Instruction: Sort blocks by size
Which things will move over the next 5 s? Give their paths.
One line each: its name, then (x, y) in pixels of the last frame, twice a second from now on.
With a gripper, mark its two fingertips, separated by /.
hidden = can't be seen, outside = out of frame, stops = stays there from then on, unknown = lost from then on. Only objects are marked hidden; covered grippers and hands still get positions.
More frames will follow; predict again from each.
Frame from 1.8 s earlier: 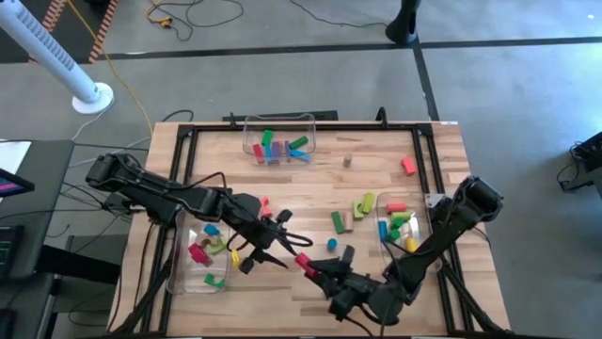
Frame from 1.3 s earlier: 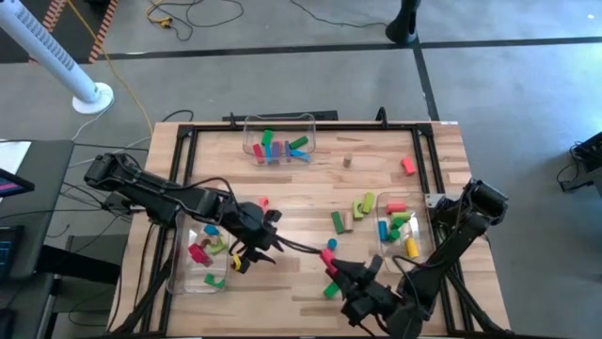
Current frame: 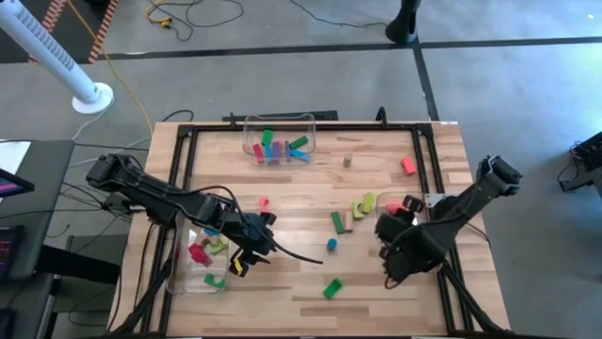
crimson cylinder block: (402, 212) hidden hidden hidden hidden hidden hidden (408, 241) stops
robot's left gripper: (275, 252)/(270, 262) (274, 254)/(269, 264) (275, 256)/(270, 265) (275, 256)/(270, 265) (277, 247)/(272, 257) (282, 247)/(278, 257) (281, 254)/(276, 264) (289, 232)/(285, 241) (289, 211)/(287, 221) stops
robot's right gripper: (385, 221)/(390, 211) (407, 235)/(411, 225) (404, 242)/(410, 231) (404, 243)/(410, 229) (390, 240)/(397, 226) (353, 246)/(359, 231) (338, 242)/(342, 226) (340, 237)/(344, 222) (336, 215)/(341, 202) (335, 215)/(340, 204) (329, 214)/(335, 203)

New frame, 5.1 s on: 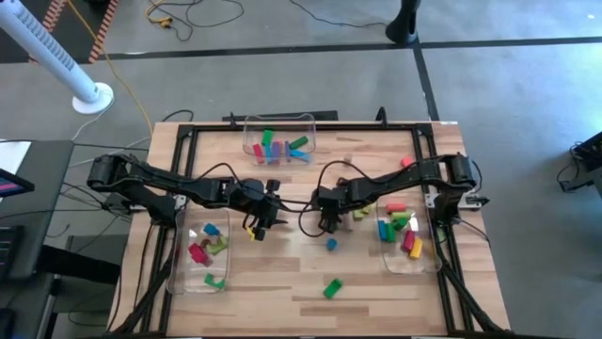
robot's left gripper: (291, 212)/(288, 222) (291, 212)/(288, 222) (293, 211)/(291, 221) (299, 197)/(298, 207) (288, 213)/(284, 223) (275, 235)/(269, 244) (272, 235)/(266, 244) (272, 237)/(265, 246) (274, 237)/(268, 246) stops
robot's right gripper: (326, 214)/(331, 203) (318, 211)/(322, 199) (325, 222)/(328, 209) (327, 220)/(331, 208) (331, 223)/(334, 211) (330, 224)/(333, 211) (339, 221)/(342, 208) (344, 229)/(346, 215) (355, 220)/(357, 207) (357, 212)/(362, 200) (356, 213)/(362, 202)

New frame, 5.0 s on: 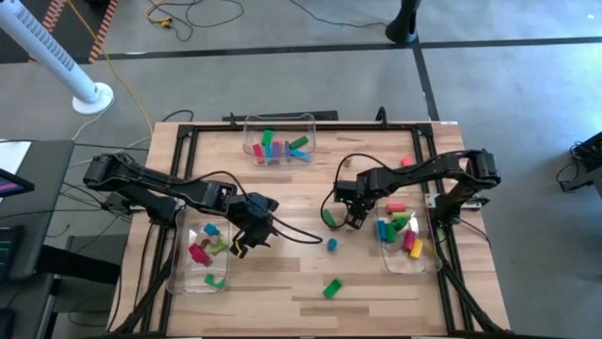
robot's right gripper: (356, 213)/(362, 202) (355, 215)/(361, 204) (354, 216)/(360, 205) (357, 218)/(364, 208) (355, 217)/(362, 207) (358, 216)/(360, 212) (357, 218)/(358, 216) (356, 217)/(358, 212) (356, 214)/(355, 202) (355, 213)/(353, 202) (358, 216)/(355, 207)

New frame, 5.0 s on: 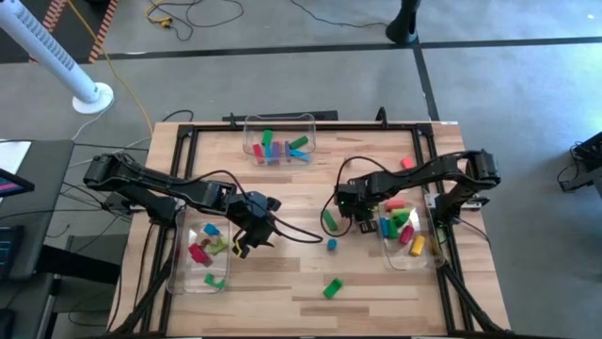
lime arch block: (358, 216) (358, 216) (352, 209) hidden (314, 215) (313, 218) (313, 222) (310, 223) (306, 224) (304, 225) (295, 223)
robot's left gripper: (280, 237)/(274, 246) (280, 237)/(274, 246) (281, 233)/(276, 242) (290, 224)/(285, 233) (300, 217)/(294, 227) (305, 211)/(300, 222) (312, 219)/(300, 234) (315, 221)/(303, 237) (315, 226)/(303, 239) (312, 230)/(306, 237) (307, 233)/(301, 239)
robot's right gripper: (358, 216)/(355, 207) (358, 214)/(357, 210) (352, 206)/(351, 202) (333, 202)/(332, 197) (314, 207)/(313, 203) (319, 216)/(318, 213) (315, 219)/(314, 216) (312, 219)/(312, 216) stops

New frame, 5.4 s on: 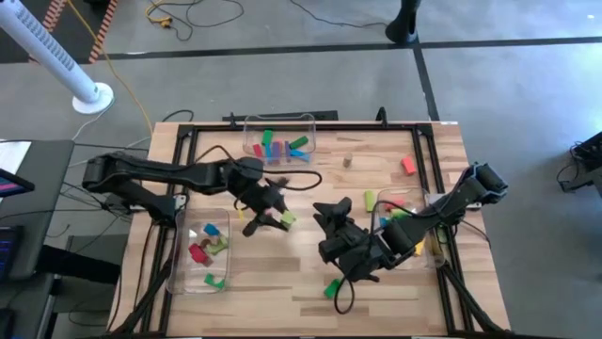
lime arch block: (287, 220) (241, 211) (226, 220) (220, 233) (216, 246) (216, 254) (217, 263) stops
robot's left gripper: (294, 223)/(289, 231) (243, 209)/(241, 218) (223, 225)/(223, 232) (215, 240)/(216, 247) (212, 247)/(213, 256) (213, 250)/(214, 261) (220, 248)/(218, 261) (238, 247)/(233, 262) (250, 241)/(244, 257) (258, 231)/(254, 246) (262, 223)/(260, 238)
robot's right gripper: (314, 215)/(314, 203) (329, 213)/(330, 200) (339, 217)/(341, 204) (340, 216)/(342, 202) (340, 217)/(342, 203) (340, 217)/(342, 203) (340, 218)/(342, 204) (340, 223)/(343, 207) (341, 231)/(345, 215) (339, 237)/(343, 221) (338, 239)/(341, 224)

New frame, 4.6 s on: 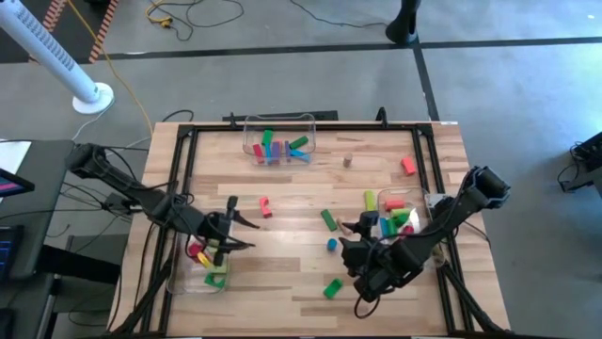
short blue cylinder block: (331, 245) (331, 245) (331, 245) (331, 245) (331, 245) (332, 245) (333, 245) (333, 245) (334, 244) (321, 228) (307, 212)
robot's left gripper: (259, 229)/(256, 245) (263, 221)/(260, 237) (280, 227)/(278, 242) (309, 231)/(306, 245) (326, 237)/(323, 249) (335, 238)/(332, 250) (338, 240)/(335, 252) (338, 240)/(336, 250) (338, 240)/(336, 248) (333, 234)/(331, 242) (318, 207)/(316, 216)
robot's right gripper: (340, 237)/(343, 221) (338, 241)/(341, 225) (339, 246)/(341, 230) (339, 247)/(341, 231) (344, 247)/(346, 231) (347, 247)/(349, 231) (347, 247)/(349, 231) (347, 247)/(349, 231) (347, 246)/(349, 230) (348, 244)/(350, 228) (342, 234)/(347, 219)

